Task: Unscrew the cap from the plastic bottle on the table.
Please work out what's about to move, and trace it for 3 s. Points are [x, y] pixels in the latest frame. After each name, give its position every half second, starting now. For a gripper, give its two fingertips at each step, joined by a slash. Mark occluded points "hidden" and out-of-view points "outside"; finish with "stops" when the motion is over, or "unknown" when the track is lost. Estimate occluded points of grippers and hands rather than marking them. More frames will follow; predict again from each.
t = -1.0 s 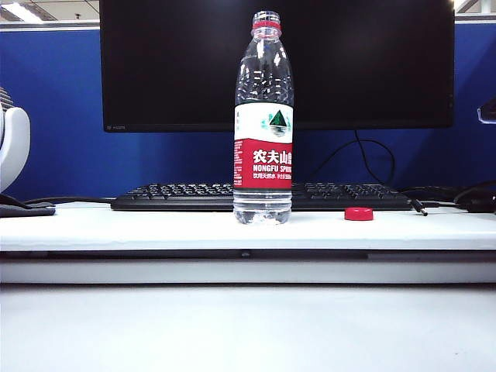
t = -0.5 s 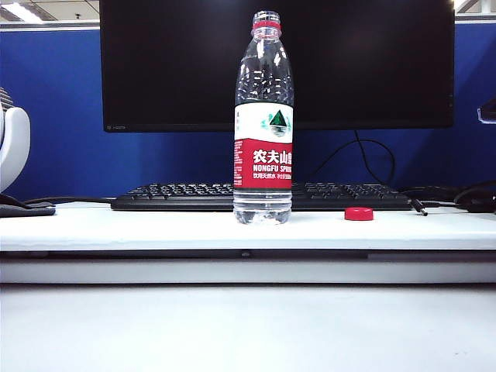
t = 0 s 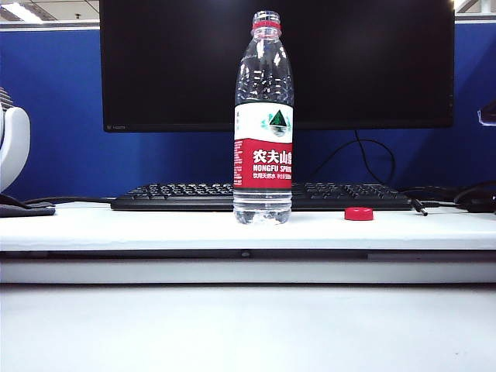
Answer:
robot's right gripper: [484, 109]/[486, 111] [483, 109]/[486, 111] outside outside outside outside outside

